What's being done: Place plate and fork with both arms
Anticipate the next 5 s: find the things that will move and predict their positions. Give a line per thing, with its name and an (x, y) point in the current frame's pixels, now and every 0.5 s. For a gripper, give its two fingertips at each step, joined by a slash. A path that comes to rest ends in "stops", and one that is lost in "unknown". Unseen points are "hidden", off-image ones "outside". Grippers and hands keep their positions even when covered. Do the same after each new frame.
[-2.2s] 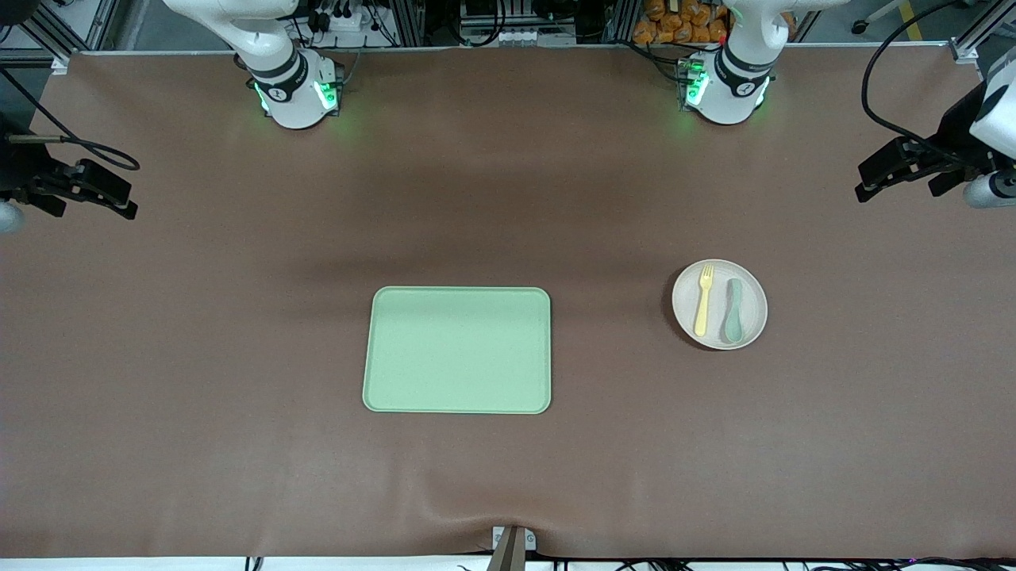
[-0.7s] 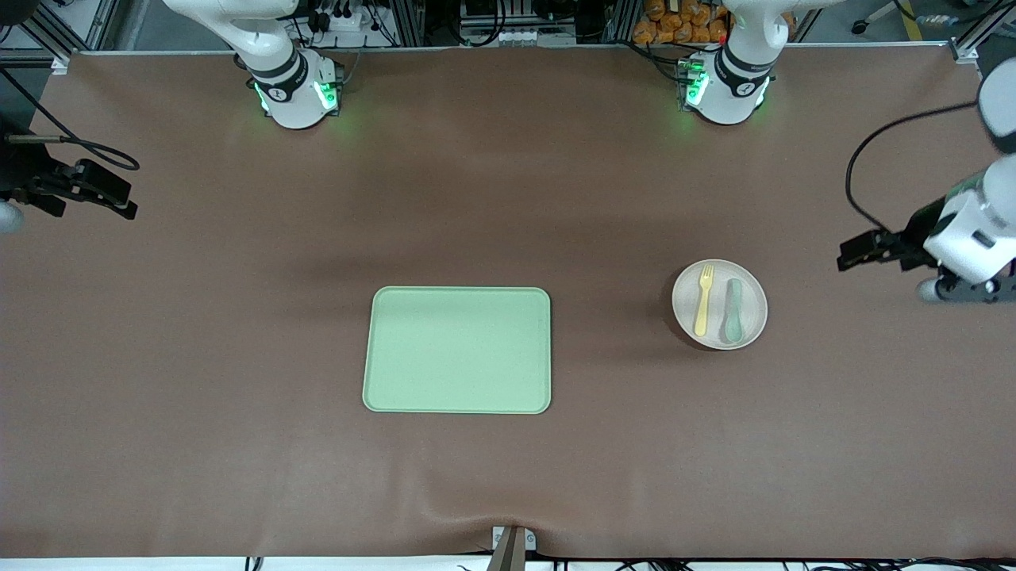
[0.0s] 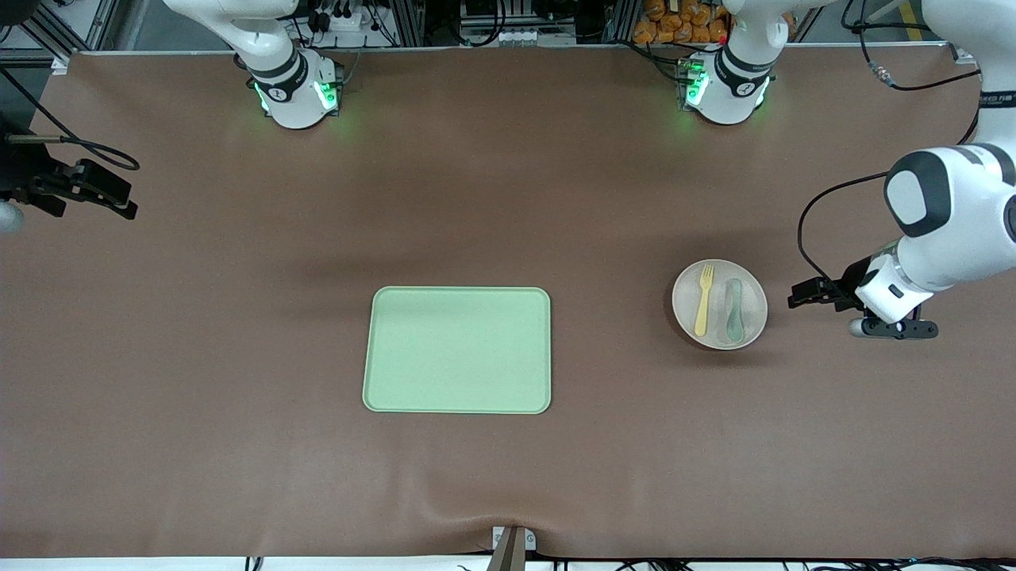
round beige plate: (719, 305) (719, 305) (719, 305) (719, 305) (718, 305) (711, 310) (702, 319) (669, 335) (595, 354) (551, 357) (518, 354)
yellow fork: (703, 301) (703, 301) (703, 301) (703, 301) (702, 303) (698, 309) (692, 319) (660, 335) (587, 350) (544, 352) (512, 351)
grey-green spoon: (733, 311) (733, 311) (733, 311) (733, 311) (732, 312) (726, 316) (719, 326) (687, 343) (615, 359) (572, 360) (539, 356)
robot's left gripper: (791, 305)/(833, 307) (765, 315)/(797, 317) (763, 312)/(784, 314) (758, 311)/(771, 312) (760, 311)/(765, 312) (757, 312)/(758, 312) (745, 325)/(747, 326) (716, 344)/(718, 345) (641, 357)/(643, 357) (580, 351)/(581, 351) (542, 347)/(544, 346)

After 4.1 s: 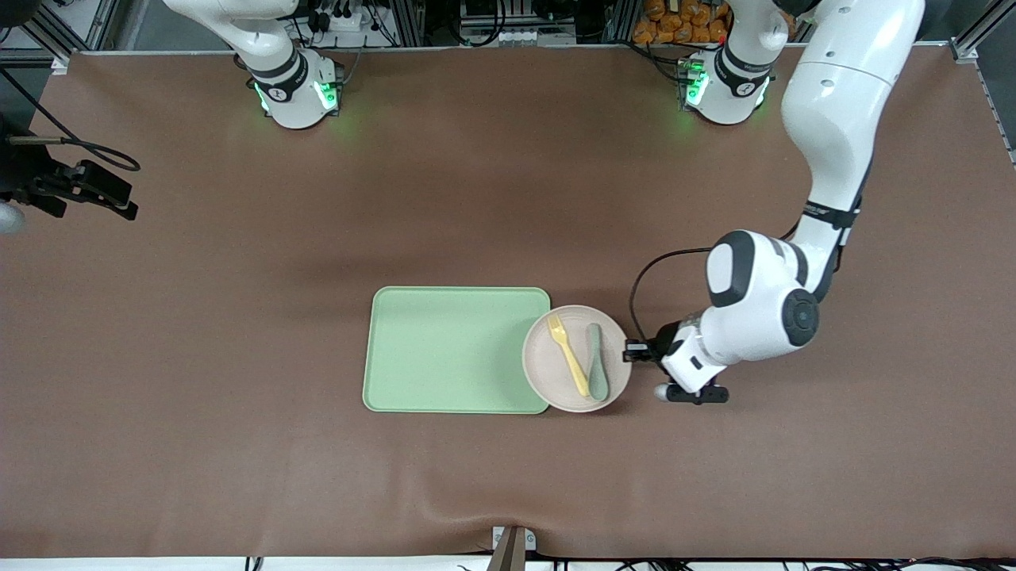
round beige plate: (576, 358) (543, 356) (510, 354) (486, 352) stops
yellow fork: (568, 354) (537, 352) (505, 350) (481, 349) stops
grey-green spoon: (597, 363) (564, 359) (531, 355) (506, 352) stops
robot's left gripper: (624, 357)/(625, 357) (570, 350)/(572, 350) (538, 345)/(539, 345) (529, 344)/(530, 344) (516, 347)/(539, 344) (516, 358)/(559, 353) (586, 354)/(632, 345) (695, 323)/(745, 312) (815, 283)/(869, 274) (850, 248)/(912, 237) (851, 220)/(914, 215)
robot's right gripper: (61, 209)/(128, 212) (61, 209)/(128, 212) (61, 210)/(128, 212) (63, 211)/(129, 214) (62, 214)/(128, 218) (101, 242)/(162, 243) (198, 300)/(255, 293) (290, 340)/(343, 325) (371, 352)/(417, 334) (422, 356)/(460, 341) (452, 353)/(480, 342)

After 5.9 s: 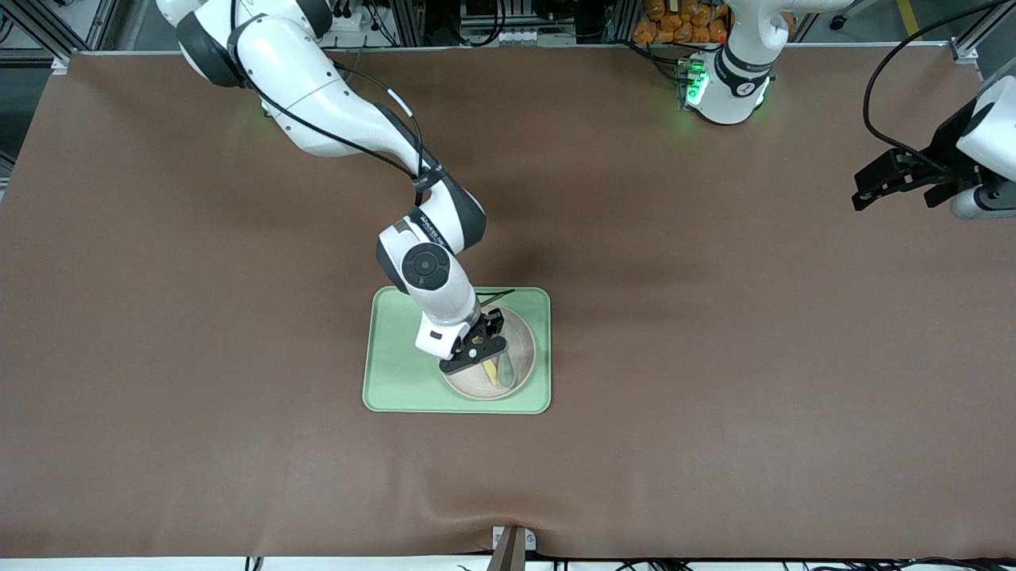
yellow fork: (481, 349) (481, 349) (478, 354) (452, 359) (422, 364) (396, 368) (400, 364) stops
robot's right gripper: (466, 349)/(487, 341) (463, 351)/(483, 343) (469, 351)/(478, 348) (467, 351)/(473, 349) (417, 361)/(423, 360) (389, 359)/(395, 359) (394, 355)/(403, 354) (370, 353)/(409, 349) (288, 336)/(334, 335) (181, 290)/(233, 292) (117, 238)/(175, 241)

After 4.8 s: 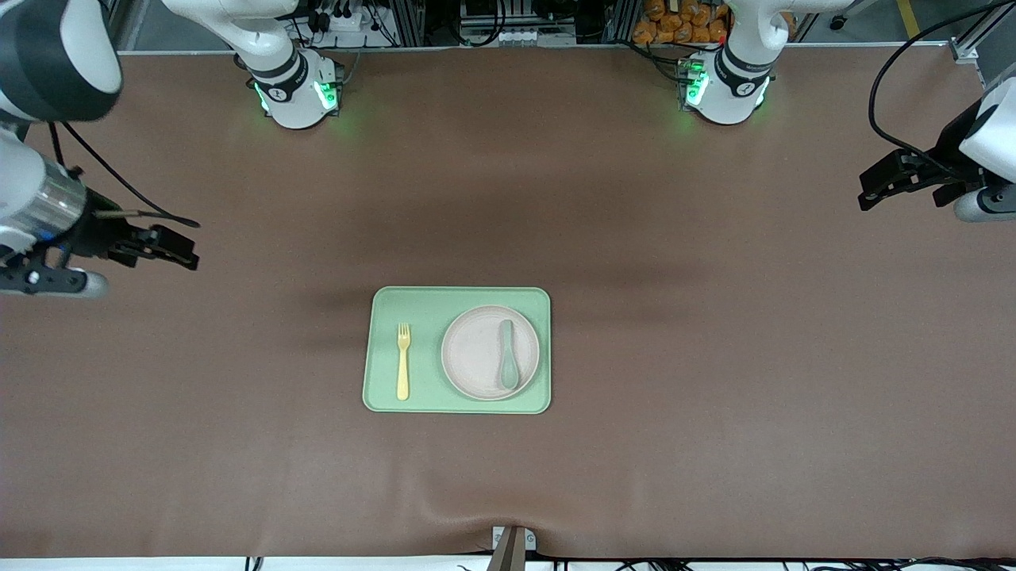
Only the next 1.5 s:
robot's left gripper: (864, 205)/(932, 201) (869, 206)/(938, 201) (884, 205)/(953, 200) (881, 198)/(951, 196)
robot's right gripper: (134, 261)/(191, 263) (102, 213)/(162, 217) (62, 210)/(130, 216) (70, 214)/(138, 219)

